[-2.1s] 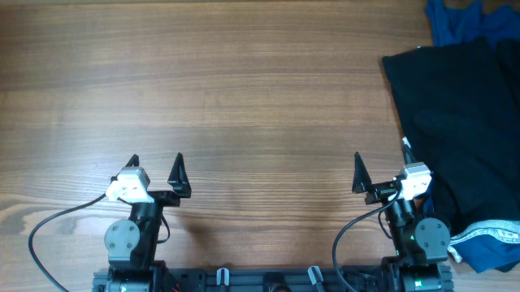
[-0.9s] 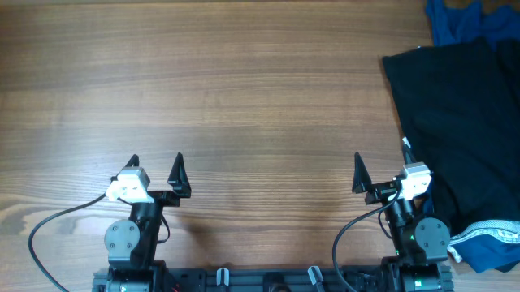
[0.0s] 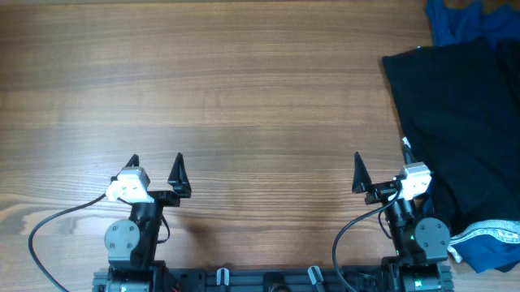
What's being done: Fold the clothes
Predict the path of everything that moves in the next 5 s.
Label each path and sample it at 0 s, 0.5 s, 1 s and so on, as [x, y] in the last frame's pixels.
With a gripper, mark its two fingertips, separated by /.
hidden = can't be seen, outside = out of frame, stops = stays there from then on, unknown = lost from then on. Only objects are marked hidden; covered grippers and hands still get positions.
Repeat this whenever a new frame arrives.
black shorts: [465, 130] [465, 130] [465, 130] [465, 130] [465, 130] [465, 130] [465, 130] [465, 130] [465, 130] [459, 130] [406, 122]
robot's left gripper: [133, 155]/[175, 153] [133, 155]/[175, 153] [133, 155]/[175, 153] [135, 157]/[175, 153] [133, 132]/[174, 122] [137, 135]/[178, 125] [137, 135]/[178, 125] [137, 135]/[178, 125] [137, 134]/[178, 125] [137, 134]/[178, 125] [136, 127]/[177, 118]
robot's right gripper: [360, 154]/[404, 146] [360, 154]/[404, 146] [360, 154]/[405, 146] [362, 151]/[404, 147] [368, 102]/[414, 100] [384, 111]/[417, 114] [413, 118]/[414, 118] [401, 116]/[423, 119] [398, 112]/[414, 114] [413, 111]/[413, 111] [267, 59]/[270, 58]

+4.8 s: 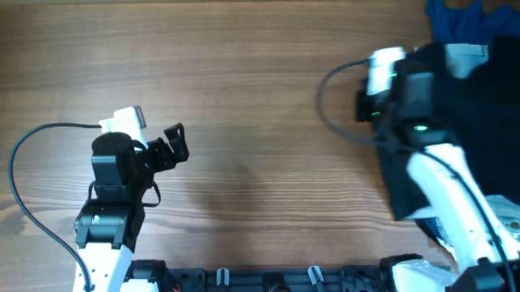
black shorts: [453, 130] [351, 114] [346, 114] [345, 116] [302, 121] [245, 122] [188, 123] [235, 97] [253, 84] [267, 65] [314, 30]
robot's left gripper: [137, 132]/[177, 122] [143, 127]/[182, 118] [212, 138]/[246, 137] [272, 163]/[272, 163] [83, 115]/[104, 86] [166, 226]/[191, 195] [178, 203]/[179, 202] [179, 175]/[179, 175] [116, 50]/[117, 50] outside [170, 48]/[170, 48]
robot's right gripper: [358, 87]/[359, 87] [275, 72]/[315, 67] [352, 94]/[394, 97] [352, 102]/[394, 105] [353, 108]/[395, 113] [310, 150]/[341, 157] [316, 144]/[316, 144] [344, 132]/[345, 132] [446, 39]/[446, 39] outside [404, 51]/[404, 52]

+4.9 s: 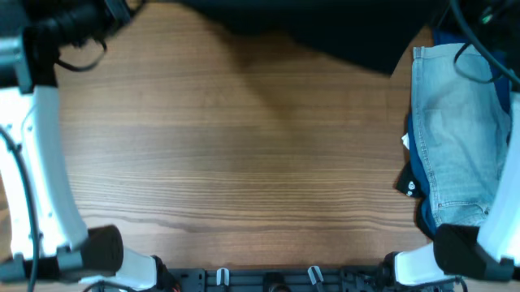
black shorts: [325, 15] [269, 94] [260, 120] [244, 121] [240, 121] [247, 117] [246, 122] [240, 129] [236, 133] [236, 134] [243, 140]
robot's left gripper: outside [191, 164]/[191, 164] [175, 164]/[175, 164] [155, 129]/[155, 129] [124, 172]/[147, 141] [170, 158]/[174, 152] [164, 152]/[164, 152] [141, 118]/[141, 118] [244, 117]/[246, 116] [174, 59]/[207, 47] [184, 163]/[210, 151]
robot's right gripper: outside [381, 149]/[381, 149] [383, 88]/[384, 88] [306, 44]/[311, 43] [287, 83]/[316, 78] [238, 145]/[260, 135] [244, 143]/[255, 139] [243, 121]/[259, 117] [291, 140]/[304, 137] [288, 99]/[312, 94] [278, 162]/[299, 158]

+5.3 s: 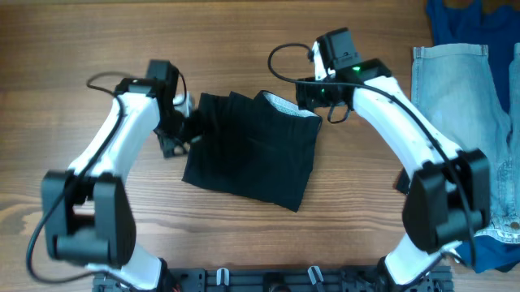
black shorts: [254, 149] [274, 157] [157, 111] [106, 116] [77, 135] [73, 137] stops
robot's left gripper: [189, 151]/[223, 137] [221, 127]/[250, 119] [135, 88]/[135, 88] [57, 174]/[64, 136] [152, 111]/[187, 93] [145, 135]/[192, 129] [118, 197]/[167, 192] [119, 200]/[167, 195] [118, 200]/[167, 195] [109, 199]/[157, 188] [119, 156]/[160, 149]
robot's right gripper: [300, 95]/[330, 91] [298, 96]/[330, 92] [299, 102]/[331, 97] [300, 105]/[332, 101] [320, 94]/[356, 102] [368, 107]/[409, 116] [372, 153]/[414, 162] [373, 148]/[420, 140] [358, 154]/[401, 146] stops

